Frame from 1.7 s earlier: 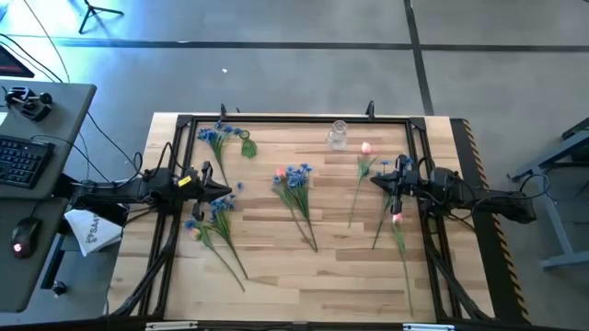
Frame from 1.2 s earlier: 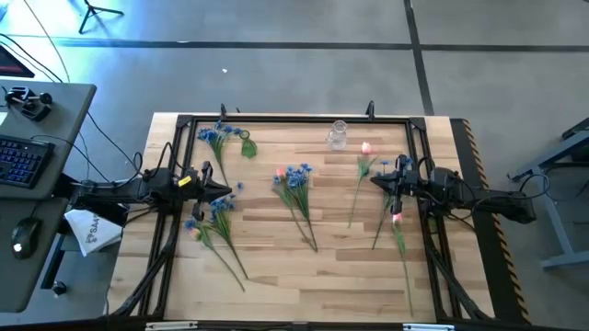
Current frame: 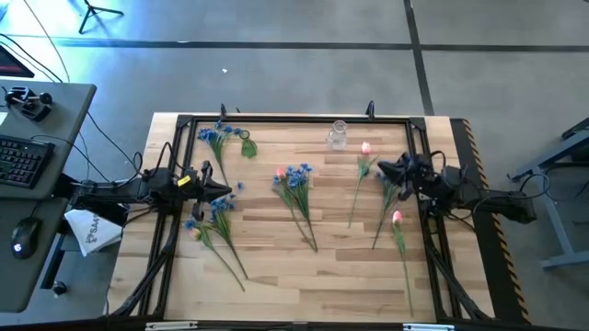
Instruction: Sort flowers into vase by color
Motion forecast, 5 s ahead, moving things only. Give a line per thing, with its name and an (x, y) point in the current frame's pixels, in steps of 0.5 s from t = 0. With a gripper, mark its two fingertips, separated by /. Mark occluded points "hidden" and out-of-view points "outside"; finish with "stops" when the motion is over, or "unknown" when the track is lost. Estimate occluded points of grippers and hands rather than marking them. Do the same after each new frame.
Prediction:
pink tulip: (360, 180) (360, 180) (360, 180) (360, 180) (360, 180) hidden hidden hidden (341, 133) (345, 116) (350, 94)
robot's right gripper: (378, 163)/(378, 163) (364, 169)/(364, 169) (354, 183)/(363, 181) (356, 180)/(360, 179) (355, 178)/(357, 178) (355, 178)/(363, 177) (356, 175)/(360, 175) (350, 171)/(351, 171) (331, 146)/(331, 146) (354, 99)/(354, 99) (346, 97)/(346, 96)

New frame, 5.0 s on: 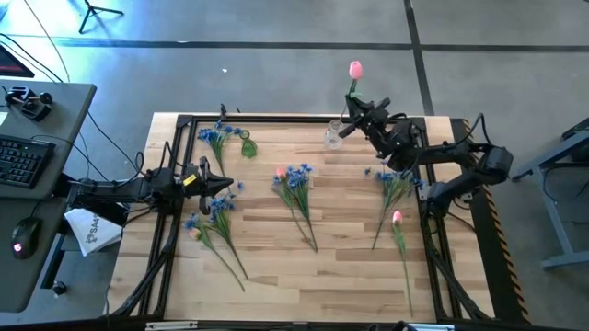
pink tulip: (350, 94) (341, 109) (333, 107) stops
blue flower sprig: (219, 149) (219, 149) (219, 149) (219, 149) (219, 149) (219, 149) (219, 149) (224, 132) (229, 115) (237, 99) (249, 90)
robot's left gripper: (233, 181)/(233, 181) (233, 181)/(233, 181) (232, 178)/(232, 178) (235, 173)/(235, 173) (234, 168)/(234, 168) (211, 158)/(218, 160) (214, 155)/(223, 157) (216, 157)/(220, 157) (216, 140)/(216, 140) (237, 111)/(238, 111) (250, 101)/(250, 101)
robot's right gripper: (346, 97)/(346, 96) (339, 109)/(347, 104) (354, 123)/(364, 116) (333, 175)/(338, 167) (323, 199)/(327, 191) (319, 201)/(323, 193) stops

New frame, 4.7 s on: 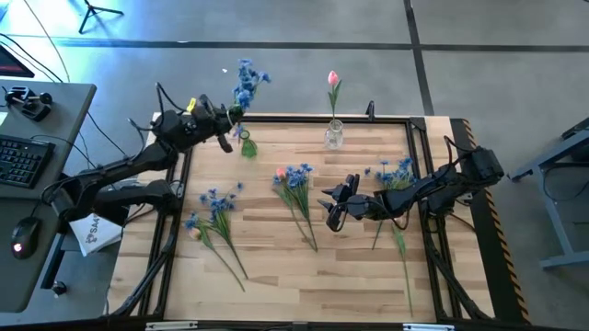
blue flower sprig: (245, 94) (251, 88) (253, 96) (253, 106) (248, 115) (248, 120) (251, 116) stops
robot's left gripper: (244, 108)/(244, 109) (250, 98)/(250, 98) (249, 105)/(250, 105) (247, 105)/(252, 111) (237, 111)/(242, 120) (216, 113)/(224, 121) (223, 137)/(231, 145) (245, 176)/(246, 185) (251, 191)/(251, 202) (255, 191)/(255, 201) (257, 192)/(257, 202)
robot's right gripper: (317, 200)/(322, 192) (317, 200)/(322, 192) (317, 200)/(321, 192) (317, 200)/(321, 192) (317, 200)/(321, 192) (317, 200)/(321, 192) (316, 201)/(320, 193) (316, 205)/(319, 197) (360, 223)/(367, 218) (395, 241)/(404, 239) (397, 243)/(406, 242)

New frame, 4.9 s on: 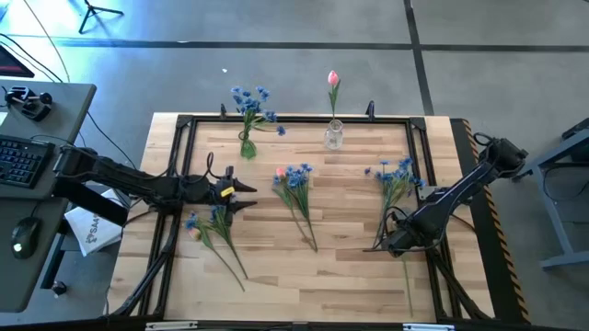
pink tulip: (403, 257) (390, 252) (377, 248) (364, 244) (355, 187) (347, 130) (343, 103) (342, 101) (339, 106) (335, 110) (332, 109)
robot's right gripper: (397, 243)/(406, 241) (394, 241)/(402, 239) (400, 249)/(400, 249) (354, 232)/(354, 232) (332, 185)/(332, 185) (354, 107)/(354, 107) (345, 93)/(345, 93) (345, 91)/(345, 91) (337, 97)/(338, 97) (344, 112)/(354, 105) (341, 156)/(348, 148)

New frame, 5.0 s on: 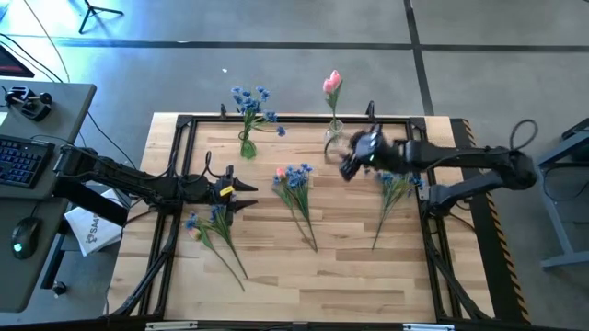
blue flower sprig: (300, 198) (300, 198) (300, 198) (300, 198) (300, 197) (309, 194) (314, 190) (297, 199) (271, 215) stops
robot's left gripper: (258, 191)/(258, 201) (259, 189)/(259, 200) (259, 187)/(259, 196) (253, 193)/(255, 202) (252, 190)/(254, 200) (252, 190)/(254, 200) (254, 195)/(256, 205) (277, 212)/(277, 223) (299, 220)/(298, 232) (300, 223)/(298, 232) (299, 227)/(299, 228)
robot's right gripper: (341, 156)/(348, 148) (320, 197)/(327, 189) (307, 210)/(315, 200) (304, 213)/(312, 202) (304, 212)/(310, 205) (321, 204)/(322, 203) (324, 201)/(325, 201) (306, 209)/(306, 209) (288, 221)/(288, 221) stops

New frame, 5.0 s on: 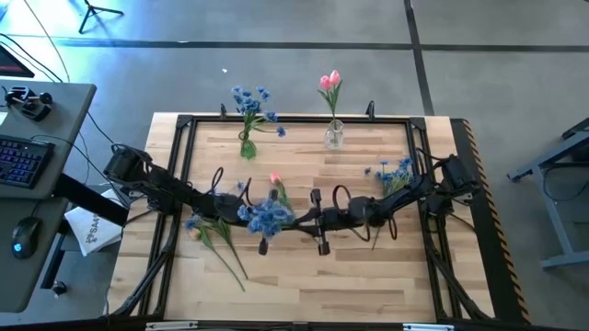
blue flower sprig: (271, 219) (247, 187) (224, 155) (208, 125) (221, 115) (237, 113) (244, 113) stops
robot's left gripper: (299, 227)/(299, 228) (271, 195)/(271, 195) (240, 157)/(240, 157) (229, 124)/(229, 124) (236, 123)/(237, 124) (236, 121)/(241, 125) (230, 121)/(236, 129) (222, 131)/(228, 139) (230, 160)/(233, 169) (239, 184)/(242, 193) (243, 191)/(245, 200)
robot's right gripper: (290, 225)/(289, 222) (304, 220)/(305, 207) (295, 229)/(296, 219) (289, 226)/(290, 216) (288, 224)/(289, 214) (288, 224)/(289, 214) (288, 225)/(289, 215) (297, 218)/(300, 209) (288, 213)/(294, 202) (288, 207)/(290, 203) (299, 206)/(299, 205)

